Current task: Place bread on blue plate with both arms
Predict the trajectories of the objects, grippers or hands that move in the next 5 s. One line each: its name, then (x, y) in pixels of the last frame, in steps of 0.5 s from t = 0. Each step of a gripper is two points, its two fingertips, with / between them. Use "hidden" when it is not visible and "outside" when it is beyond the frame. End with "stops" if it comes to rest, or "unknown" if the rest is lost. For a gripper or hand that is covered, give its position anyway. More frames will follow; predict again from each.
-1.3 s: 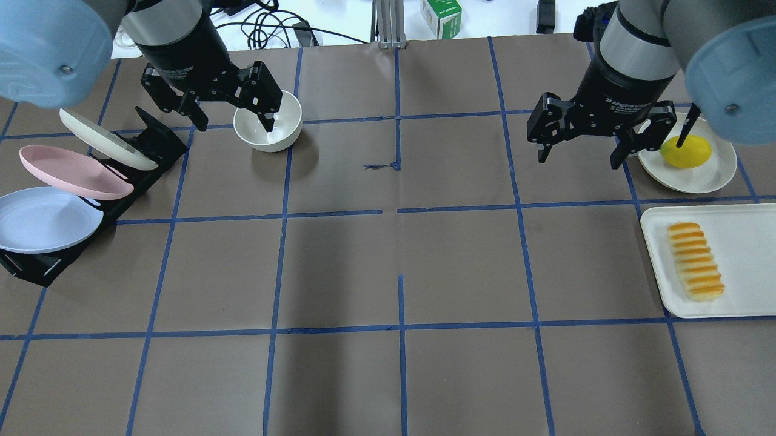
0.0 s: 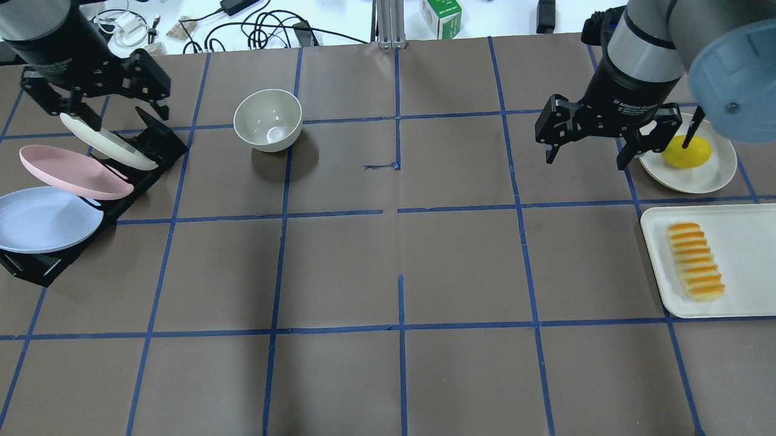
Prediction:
blue plate: (46, 219) (46, 219) (46, 219) (46, 219) (46, 219) (45, 219) (40, 220) (31, 225) (34, 251) (109, 236) (222, 199)
ridged bread loaf: (696, 260) (696, 260) (696, 260) (696, 260) (696, 260) (696, 260) (696, 260) (702, 258) (725, 233) (728, 190) (696, 149)
robot's left gripper: (102, 127)/(164, 116) outside/(38, 141) outside outside outside outside outside outside outside (22, 277)/(22, 277) (170, 219)/(170, 219)
robot's right gripper: (551, 159)/(616, 166) (616, 166)/(679, 170) (670, 193)/(726, 192) (696, 217)/(746, 216) (689, 231)/(737, 231) (678, 243)/(723, 244) (673, 250)/(715, 252) (687, 253)/(702, 253) (714, 229)/(724, 230) (729, 177)/(735, 177) (694, 139)/(701, 139)

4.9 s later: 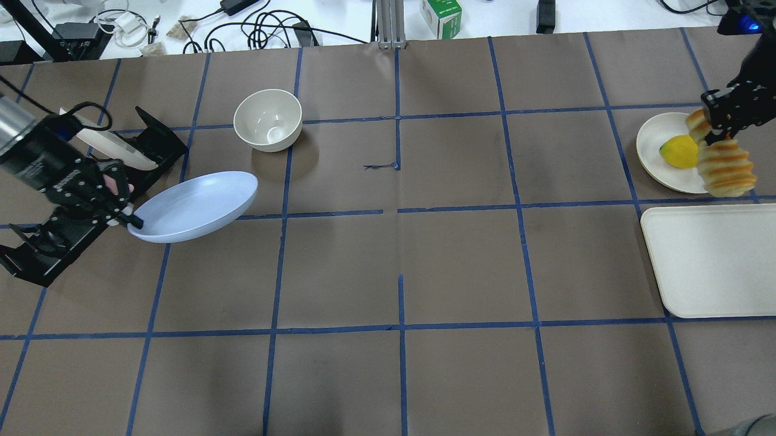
blue plate: (193, 206) (306, 184) (392, 184) (392, 199) stops
ridged bread loaf: (720, 154) (627, 140) (546, 146) (485, 165) (447, 181) (420, 195) (394, 210) (395, 210) (399, 209) stops
robot's left gripper: (135, 232)/(135, 232) (268, 203)/(268, 203) (348, 205)/(348, 205) (350, 219)/(350, 219) (331, 200)/(347, 191) (257, 157)/(300, 142) (211, 150)/(264, 137) (184, 155)/(244, 144) (175, 168)/(237, 157) (182, 150)/(244, 143) (183, 148)/(245, 141)
robot's right gripper: (712, 145)/(718, 145) (618, 126)/(624, 126) (545, 134)/(551, 134) (483, 151)/(489, 152) (437, 163)/(442, 163) (399, 180)/(404, 180) (388, 194)/(393, 194) (382, 201)/(402, 200) (373, 198)/(409, 196) (388, 167)/(433, 167) (450, 131)/(504, 132)

